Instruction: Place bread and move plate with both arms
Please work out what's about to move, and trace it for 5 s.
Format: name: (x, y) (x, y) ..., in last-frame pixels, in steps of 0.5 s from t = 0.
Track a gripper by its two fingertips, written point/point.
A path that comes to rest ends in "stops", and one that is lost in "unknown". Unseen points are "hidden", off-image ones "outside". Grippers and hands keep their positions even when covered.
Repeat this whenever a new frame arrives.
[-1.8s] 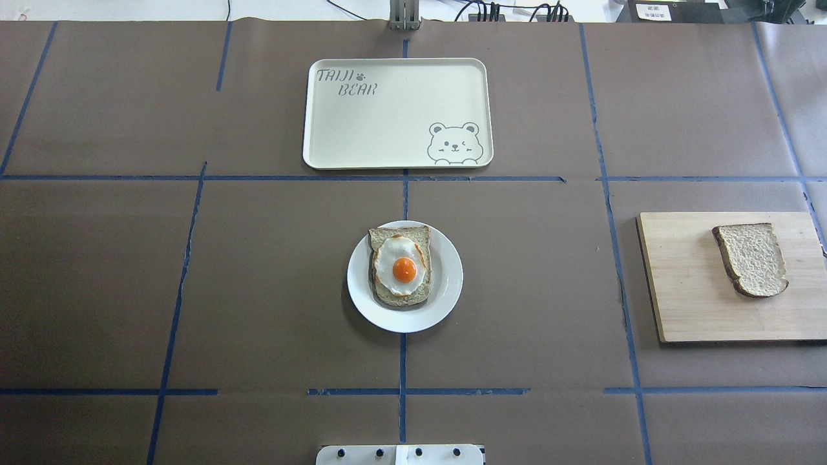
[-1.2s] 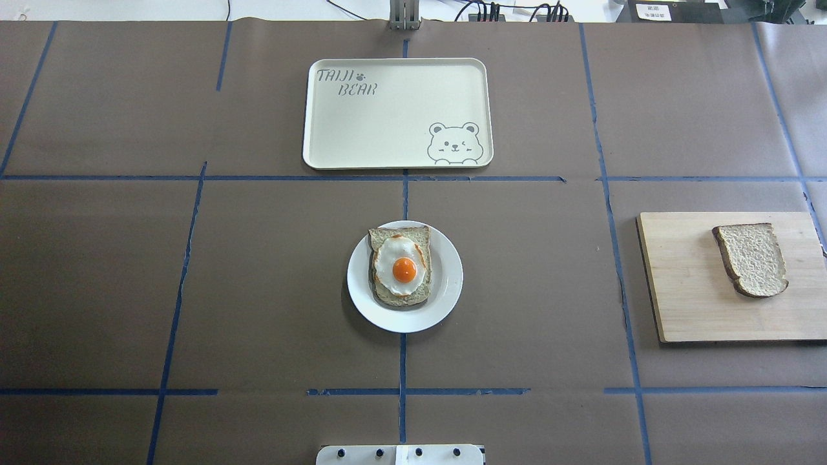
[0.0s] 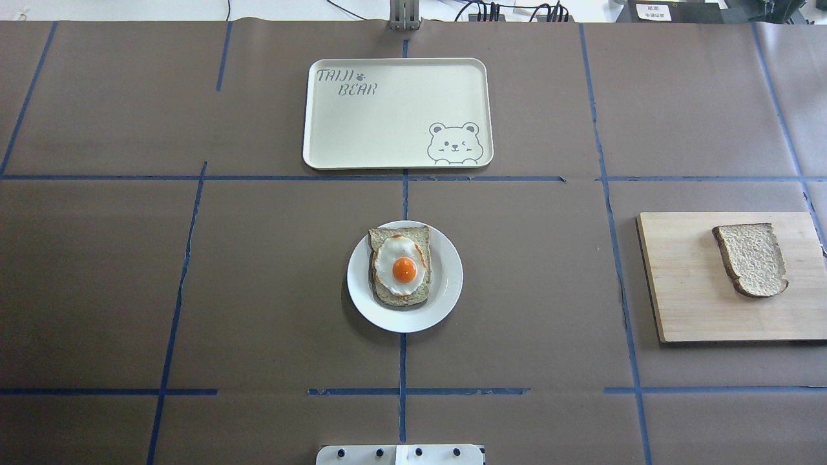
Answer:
robot's right gripper: outside outside outside (783, 220)/outside (768, 237)/(809, 240) (762, 249)/(791, 250) (767, 253)/(788, 254) (765, 256)/(785, 256) (768, 257)/(775, 257) (768, 255)/(773, 255) (766, 250)/(771, 250)

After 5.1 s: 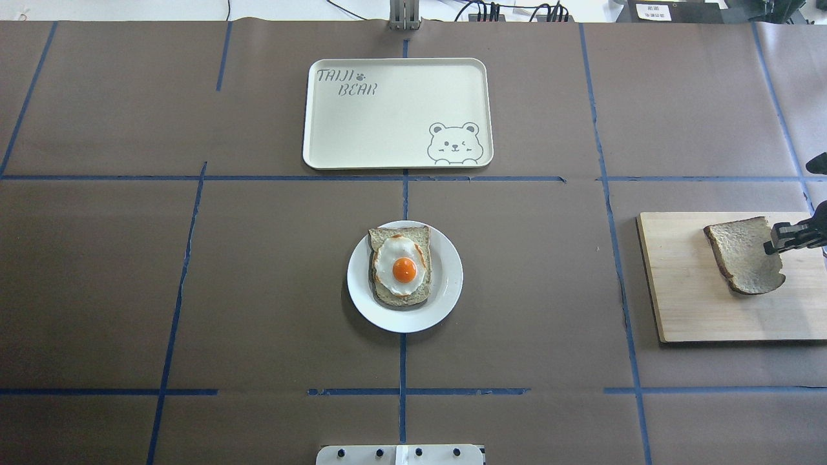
plain bread slice: (744, 254) (740, 246) (727, 209) (686, 180) (557, 195) (430, 210) (399, 244) (399, 260) stops
robot's right gripper: (766, 248)/(771, 248) (765, 239)/(768, 239) (769, 212)/(772, 212) (721, 154)/(724, 156) (581, 132)/(584, 134) (457, 208)/(460, 210) (420, 242)/(424, 243) (422, 257)/(425, 258) (424, 263)/(427, 264) (416, 252)/(445, 261) (460, 199)/(502, 213)

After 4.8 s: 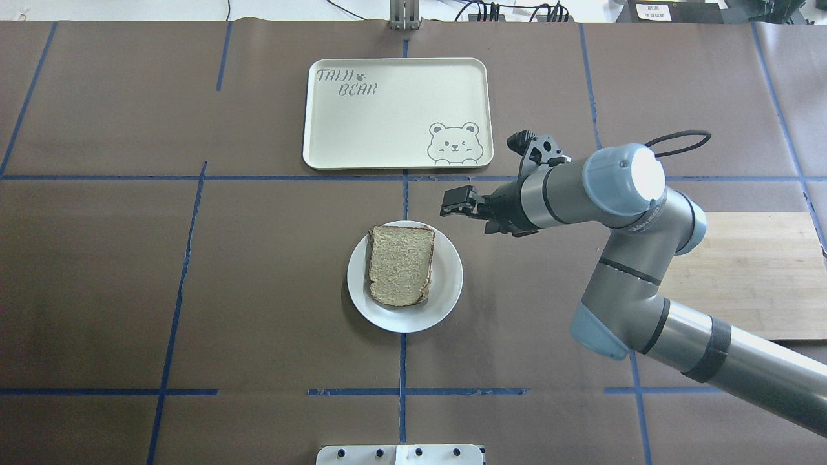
plain bread slice: (401, 266) (401, 266) (401, 266) (401, 266) (401, 266) (401, 266) (401, 266) (402, 266) (403, 266) (403, 266) (412, 251)
white round plate: (404, 276) (404, 276) (404, 276) (404, 276) (404, 276) (404, 276) (404, 276) (407, 276) (409, 276) (410, 275) (418, 264)
robot's left gripper: outside outside (40, 155)/(75, 143) (114, 171)/(140, 149) (231, 208)/(250, 180) (310, 244)/(321, 228) (341, 267)/(350, 257) (359, 276)/(368, 266) (363, 280)/(372, 271) (372, 284)/(381, 275) (382, 282)/(385, 279)
robot's right gripper: (443, 212)/(484, 228) (505, 179)/(553, 184) (582, 169)/(634, 162) (667, 170)/(718, 160) (729, 173)/(778, 163) (748, 176)/(795, 168) stops

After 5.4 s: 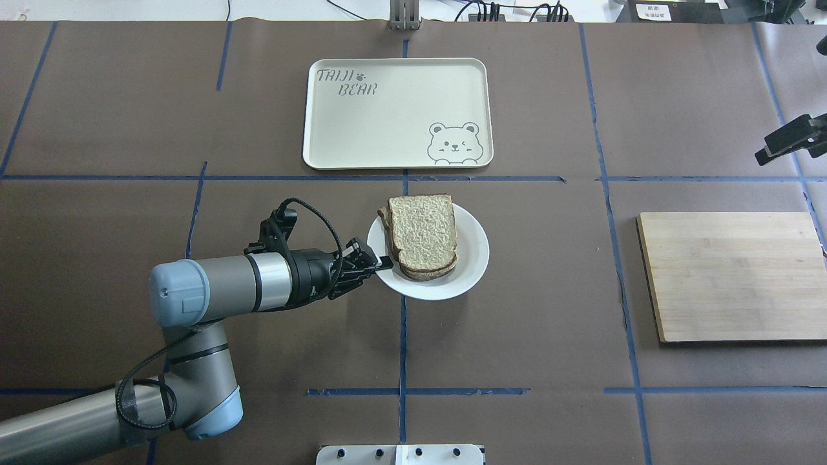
plain bread slice: (423, 232) (411, 137) (386, 83) (382, 77) (382, 84) (382, 90) stops
white round plate: (428, 249) (419, 155) (397, 98) (392, 91) (391, 96) (389, 102) stops
bread slice with fried egg: (420, 240) (408, 147) (385, 92) (380, 86) (380, 92) (380, 98) stops
robot's left gripper: (393, 259)/(394, 257) (389, 175)/(390, 173) (372, 112)/(373, 110) (375, 116)/(376, 114) (369, 140)/(376, 117) (311, 147)/(336, 108) (191, 135)/(239, 113) (41, 124)/(103, 127) outside outside outside
robot's right gripper: (760, 159)/(808, 152) (780, 152)/outside (812, 154)/outside (820, 159)/outside (819, 159)/outside (820, 160)/outside (822, 163)/outside outside outside stops

